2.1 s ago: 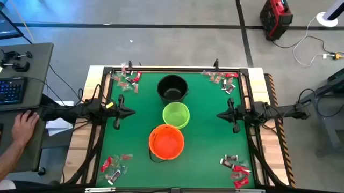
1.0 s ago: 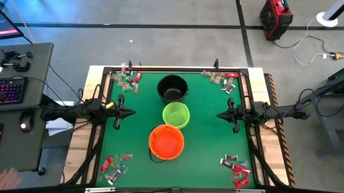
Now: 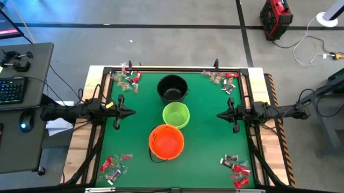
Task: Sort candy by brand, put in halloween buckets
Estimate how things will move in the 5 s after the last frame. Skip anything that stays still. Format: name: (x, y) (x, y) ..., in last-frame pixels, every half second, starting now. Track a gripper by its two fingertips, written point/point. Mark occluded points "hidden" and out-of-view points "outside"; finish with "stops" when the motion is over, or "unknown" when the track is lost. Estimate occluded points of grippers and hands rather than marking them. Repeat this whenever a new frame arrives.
clear-wrapped pink candy: (136, 88) (136, 88) (136, 88) (136, 88) (136, 88) (136, 88) (136, 89) (138, 87) (141, 80) (163, 81) hidden
robot's left gripper: (136, 113)/(136, 113) (136, 113)/(136, 113) (136, 113)/(136, 113) (127, 100)/(127, 100) (134, 82)/(136, 83) (132, 83)/(138, 85) (134, 88)/(141, 89) (136, 90)/(139, 91) (141, 80)/(142, 80) (168, 86)/(168, 87) (167, 84)/(172, 89)

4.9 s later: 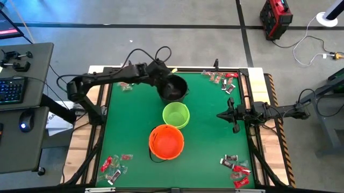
clear-wrapped red candy: (127, 157) (127, 157) hidden hidden hidden hidden (132, 138) hidden (171, 83) (172, 86) (170, 96)
robot's left gripper: (169, 82)/(173, 86) (141, 113)/(143, 120) (125, 150)/(123, 160) (131, 152)/(130, 162) (131, 153)/(130, 163) (130, 153)/(130, 159) (135, 143)/(135, 143) (163, 97)/(163, 98) (172, 81)/(175, 84) (171, 81)/(175, 88) (163, 95)/(167, 103)

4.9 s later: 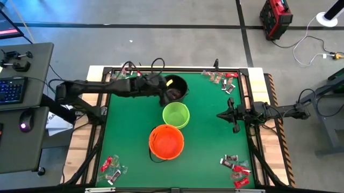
clear-wrapped hard candy: (114, 160) hidden hidden hidden hidden hidden hidden hidden (172, 93) stops
robot's left gripper: (169, 86)/(173, 94) (134, 136)/(138, 144) (111, 156)/(116, 163) (113, 158)/(119, 164) (118, 159)/(118, 159) (151, 126)/(151, 126) (172, 87)/(173, 88) (170, 85)/(174, 90) (151, 102)/(154, 108) (150, 103)/(153, 107) (151, 94)/(154, 97)
robot's right gripper: (217, 116)/(217, 116) (217, 116)/(217, 116) (217, 116)/(217, 116) (217, 116)/(217, 116) (217, 116)/(217, 116) (217, 116)/(217, 116) (217, 116)/(217, 116) (217, 116)/(217, 116) (217, 116)/(217, 116) (217, 115)/(217, 115) (230, 87)/(230, 87)

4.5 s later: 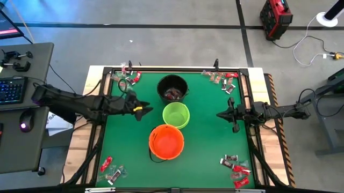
clear-wrapped green candy: (243, 164) (243, 164) (243, 164) (243, 164) (242, 164) hidden hidden hidden hidden (174, 93) (173, 95)
robot's left gripper: (150, 103)/(153, 107) (151, 94)/(154, 97) (152, 93)/(155, 97) (152, 95)/(155, 100) (152, 95)/(155, 100) (152, 94)/(155, 98) (152, 93)/(154, 96) (151, 93)/(147, 96) (148, 89)/(144, 94) (149, 90)/(149, 95) (154, 87)/(156, 90)
robot's right gripper: (217, 115)/(217, 115) (230, 87)/(230, 87) (231, 140)/(233, 137) (240, 165)/(242, 160) (240, 165)/(242, 161) (243, 162)/(243, 162) (204, 133)/(204, 133) (173, 89)/(173, 89) (172, 93)/(176, 87) (198, 80)/(205, 79) (216, 72)/(224, 74)

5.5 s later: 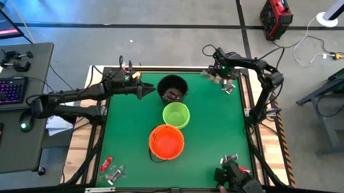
clear-wrapped orange candy: (218, 79) (218, 79) (215, 69) (183, 84) (174, 93) stops
clear-wrapped pale candy: hidden hidden hidden hidden hidden (127, 88) (127, 88) (127, 88) (126, 88) (135, 79) (166, 86)
robot's left gripper: (154, 86)/(156, 89) (153, 84)/(155, 87) (153, 84)/(155, 87) (152, 81)/(154, 84) (152, 82)/(154, 84) (147, 79)/(152, 80) (126, 83)/(132, 85) (126, 85)/(131, 88) (127, 88)/(131, 91) (136, 80)/(136, 80) (166, 86)/(166, 86)
robot's right gripper: (215, 76)/(222, 78) (218, 77)/(218, 77) (212, 64)/(212, 64) (177, 86)/(177, 86) (173, 88)/(175, 84) (185, 64)/(191, 59) (190, 61)/(196, 56) stops

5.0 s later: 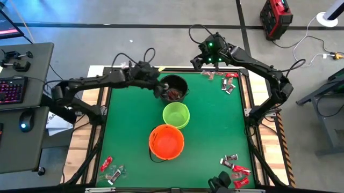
clear-wrapped pale candy: (166, 86) (170, 92) stops
clear-wrapped pink candy: (211, 76) (211, 76) (211, 76) (211, 76) (211, 76) (210, 73) (189, 81) (175, 90) stops
robot's left gripper: (166, 86)/(166, 86) (163, 84)/(166, 88) (143, 85)/(149, 88) (140, 85)/(146, 88) (140, 85)/(146, 88) (140, 85)/(146, 88) (141, 83)/(147, 85) (142, 82)/(147, 85) (129, 80)/(136, 83) (127, 77)/(132, 82) (123, 81)/(126, 87)
robot's right gripper: (191, 61)/(197, 57) (191, 62)/(197, 57) (208, 68)/(217, 67) (208, 75)/(216, 75) (210, 76)/(213, 76) (214, 75)/(214, 75) (186, 80)/(186, 80) (175, 86)/(177, 83) (180, 76)/(185, 70) (183, 72)/(188, 67) (182, 73)/(188, 67)

